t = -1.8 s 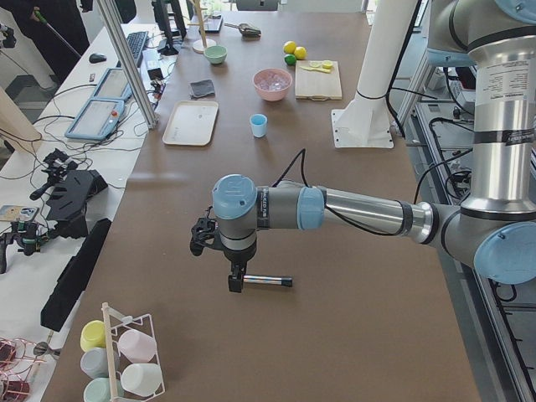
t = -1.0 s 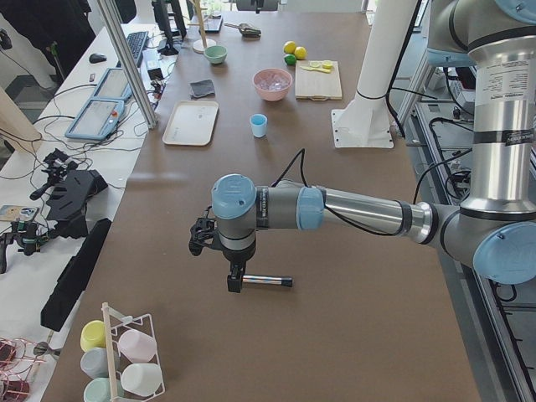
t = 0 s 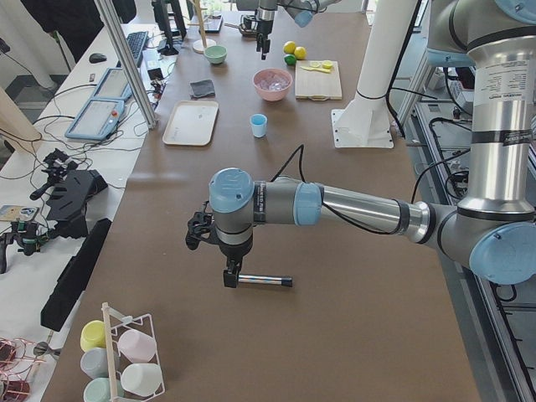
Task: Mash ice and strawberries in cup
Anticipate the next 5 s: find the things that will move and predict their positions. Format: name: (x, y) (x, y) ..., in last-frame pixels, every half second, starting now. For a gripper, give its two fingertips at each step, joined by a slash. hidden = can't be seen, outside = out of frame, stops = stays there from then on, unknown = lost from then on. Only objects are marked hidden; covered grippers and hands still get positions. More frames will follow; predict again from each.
clear ice cube: (277, 85) (277, 85) (277, 85) (277, 85) (277, 85) (276, 85) (276, 85) (271, 88) (266, 91) (261, 98) (258, 107)
robot's right gripper: (265, 62)/(260, 55) (277, 78)/(271, 70) (281, 85)/(275, 76) (283, 89)/(277, 81) (281, 90)/(277, 83) (279, 91)/(276, 86) (276, 90)/(274, 87) (273, 88)/(271, 85) (267, 90)/(265, 87) (259, 102)/(257, 98) (255, 108)/(254, 104)

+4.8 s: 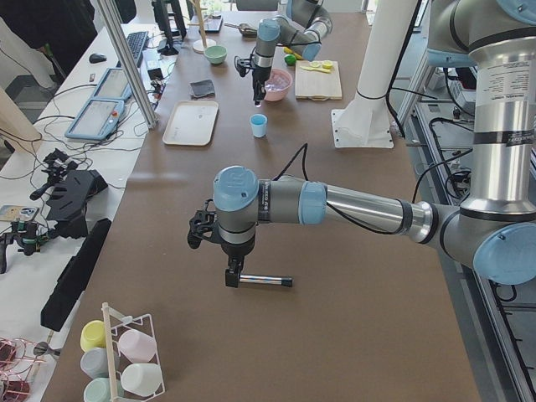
clear ice cube: (258, 106) (258, 110) (258, 115) (258, 120) hidden hidden hidden hidden hidden hidden hidden
robot's right gripper: (257, 105)/(255, 102) (253, 112)/(252, 109) (255, 117)/(253, 112) (258, 114)/(254, 103) (263, 95)/(258, 85) (269, 85)/(262, 74) (273, 89)/(266, 78) (274, 91)/(268, 83) (271, 89)/(269, 87) (266, 85)/(264, 82) (261, 85)/(259, 83)

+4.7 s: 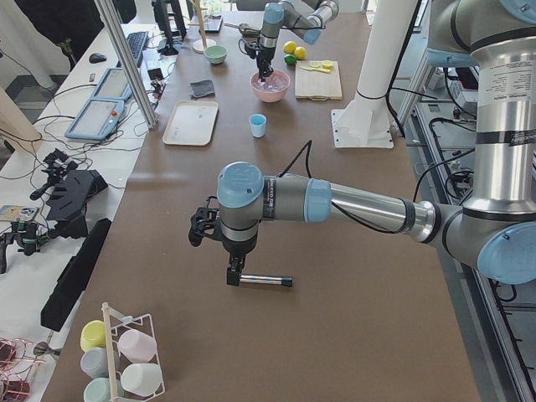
clear ice cube: (262, 83) (260, 95) (258, 107) hidden hidden hidden hidden hidden hidden hidden hidden
robot's right gripper: (263, 83)/(261, 81) (259, 89)/(258, 86) (258, 105)/(257, 102) (258, 111)/(257, 108) (260, 112)/(256, 102) (265, 92)/(259, 81) (271, 79)/(265, 68) (270, 81)/(265, 70) (270, 84)/(264, 72) (264, 81)/(259, 70) (260, 81)/(255, 71)

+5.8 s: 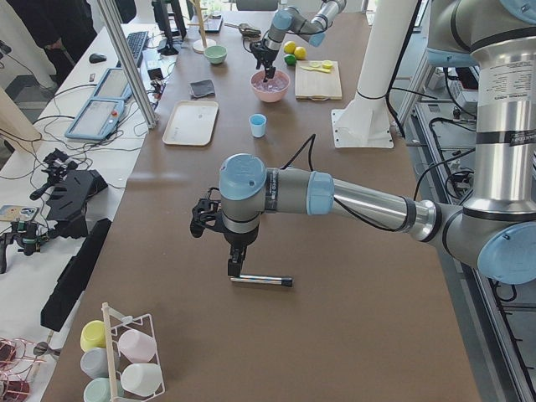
robot's right gripper: (266, 83)/(259, 71) (272, 81)/(265, 70) (277, 84)/(269, 73) (276, 83)/(271, 77) (276, 83)/(272, 77) (276, 83)/(272, 78) (275, 81)/(273, 79) (272, 78)/(270, 76) (276, 84)/(273, 80) (278, 86)/(275, 81) (280, 87)/(277, 81)

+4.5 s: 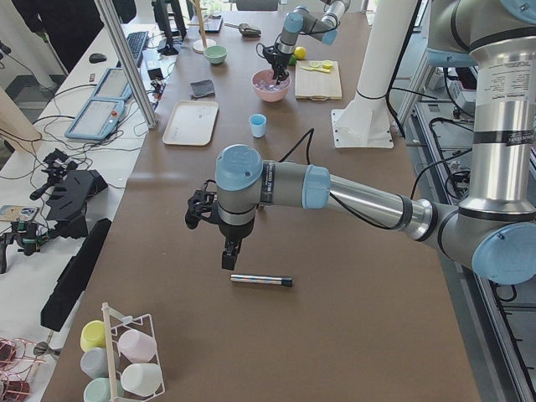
robot's right gripper: (278, 86)/(275, 81) (280, 87)/(277, 81) (284, 89)/(279, 82) (282, 87)/(279, 82) (281, 85)/(279, 82) (278, 84)/(276, 80) (267, 94)/(266, 90) (255, 110)/(254, 107) (254, 113)/(253, 109) stops

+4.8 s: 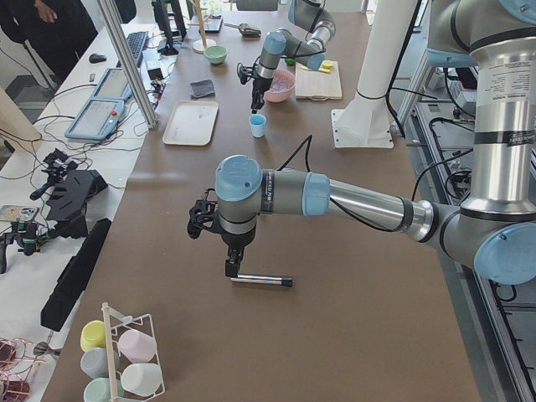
robot's left gripper: (234, 272)/(242, 241) (234, 271)/(241, 240) (233, 261)/(239, 232) (237, 236)/(241, 210) (249, 212)/(250, 190) (252, 203)/(254, 183) (252, 203)/(256, 184) (252, 205)/(258, 187) (251, 212)/(255, 195) (255, 213)/(258, 199) (259, 209)/(260, 202)
robot's right gripper: (254, 114)/(253, 110) (251, 115)/(249, 107) (248, 87)/(244, 76) (246, 56)/(239, 47) (248, 33)/(241, 25) (257, 15)/(249, 8) (266, 5)/outside stops

